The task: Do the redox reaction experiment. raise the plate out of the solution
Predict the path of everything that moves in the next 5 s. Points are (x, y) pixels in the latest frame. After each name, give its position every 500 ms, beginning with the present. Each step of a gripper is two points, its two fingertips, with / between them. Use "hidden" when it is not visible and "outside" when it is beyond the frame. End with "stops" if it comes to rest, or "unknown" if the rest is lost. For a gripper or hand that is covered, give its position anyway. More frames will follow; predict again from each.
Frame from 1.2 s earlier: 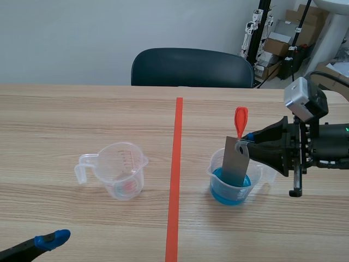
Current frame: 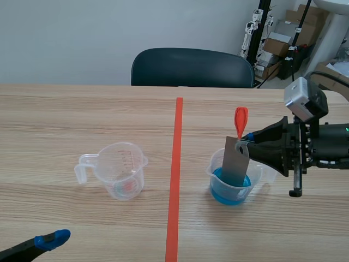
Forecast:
metal plate with orange handle: (236, 156) (236, 156) (239, 154) (241, 152) (243, 139) (252, 124) (262, 108) (267, 93) stops
robot's left gripper: (66, 242)/outside (71, 245)/outside (70, 245)/outside (67, 242)/outside outside outside outside (71, 153)/(71, 153) (126, 133)/(126, 133) (158, 128)/(158, 128) (180, 144)/(180, 144)
robot's right gripper: (242, 146)/(242, 145) (242, 146)/(242, 145) (243, 144)/(243, 144) (248, 139)/(248, 138) (252, 127)/(252, 126) (259, 111)/(260, 110) (276, 92)/(276, 92) (283, 72)/(283, 71) stops

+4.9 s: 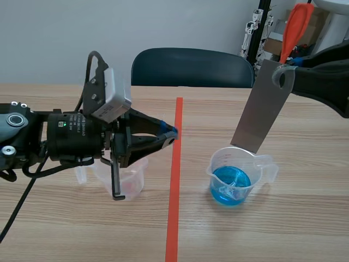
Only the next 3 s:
robot's left gripper: (173, 135)/(173, 135) (185, 147)/(185, 147) stops

